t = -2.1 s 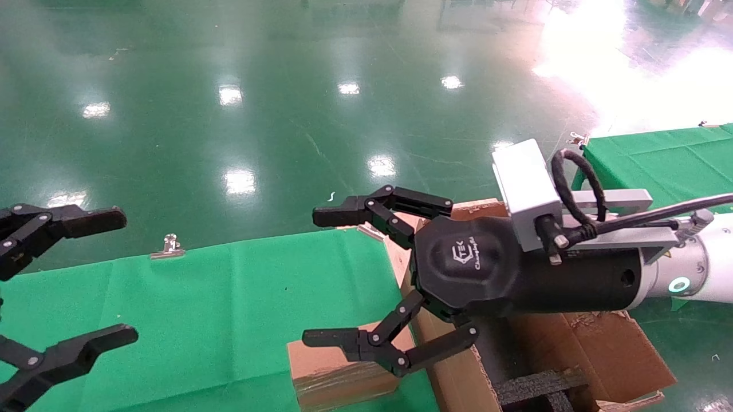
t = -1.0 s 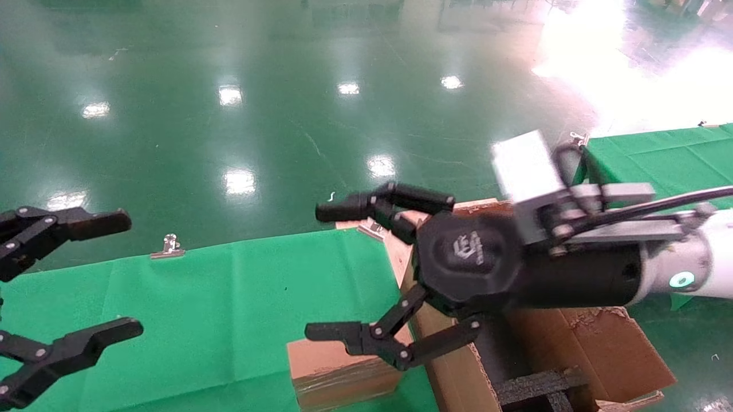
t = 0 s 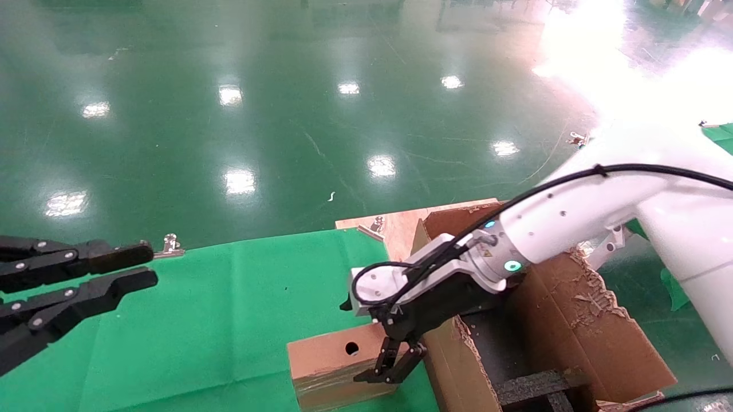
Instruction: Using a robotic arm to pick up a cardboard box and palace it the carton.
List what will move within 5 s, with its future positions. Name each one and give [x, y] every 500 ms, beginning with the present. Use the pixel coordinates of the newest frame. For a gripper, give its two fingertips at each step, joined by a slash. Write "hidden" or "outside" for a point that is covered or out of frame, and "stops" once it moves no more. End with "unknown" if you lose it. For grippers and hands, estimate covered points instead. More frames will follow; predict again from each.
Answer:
small cardboard box: [346, 365] [346, 365] [346, 364] [346, 362] [353, 350] [349, 233] [382, 203] [498, 213] [558, 245] [574, 262] [577, 274]
robot's left gripper: [94, 283]/[90, 256] [94, 273]/[92, 265] [93, 284]/[89, 255] [85, 309]/[75, 238] [74, 328]/[61, 228] stops
robot's right gripper: [356, 371]/[343, 315] [363, 368]/[346, 316] [361, 367]/[345, 320] [356, 360]/[346, 330] [355, 331]/[351, 317] [365, 232]/[362, 220] [398, 193]/[395, 180] [516, 212]/[515, 201] [587, 248]/[588, 237] [585, 251]/[587, 242] [581, 262]/[587, 258]

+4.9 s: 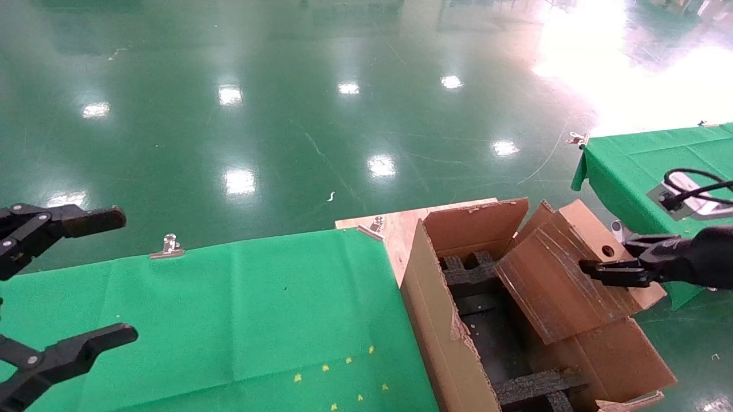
small cardboard box: [577, 272] [575, 278] [577, 287] [576, 301] [564, 308] [553, 313] [545, 316] [542, 317] [539, 319] [532, 324] [529, 330]
robot's right gripper: [581, 261]/[587, 256] [580, 264]/[586, 261] [582, 275]/[589, 273] [575, 288]/[582, 286] [562, 294]/[568, 293] [551, 302]/[557, 300] [539, 307]/[544, 305] [534, 310]/[539, 307] [533, 307]/[542, 304] [530, 291]/[549, 283] [502, 226]/[530, 211]

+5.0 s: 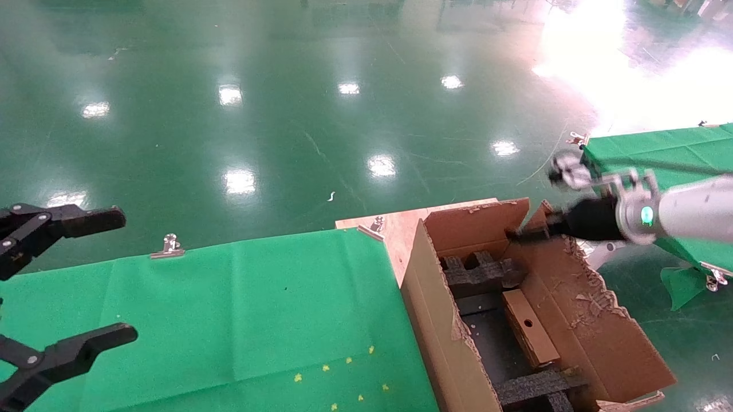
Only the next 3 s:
robot's right gripper: [502, 226]/[530, 211] [431, 189]/[459, 166] [410, 193]/[436, 168] [362, 213]/[384, 179] [325, 240]/[343, 190] [311, 275]/[322, 204] [320, 317]/[324, 222]

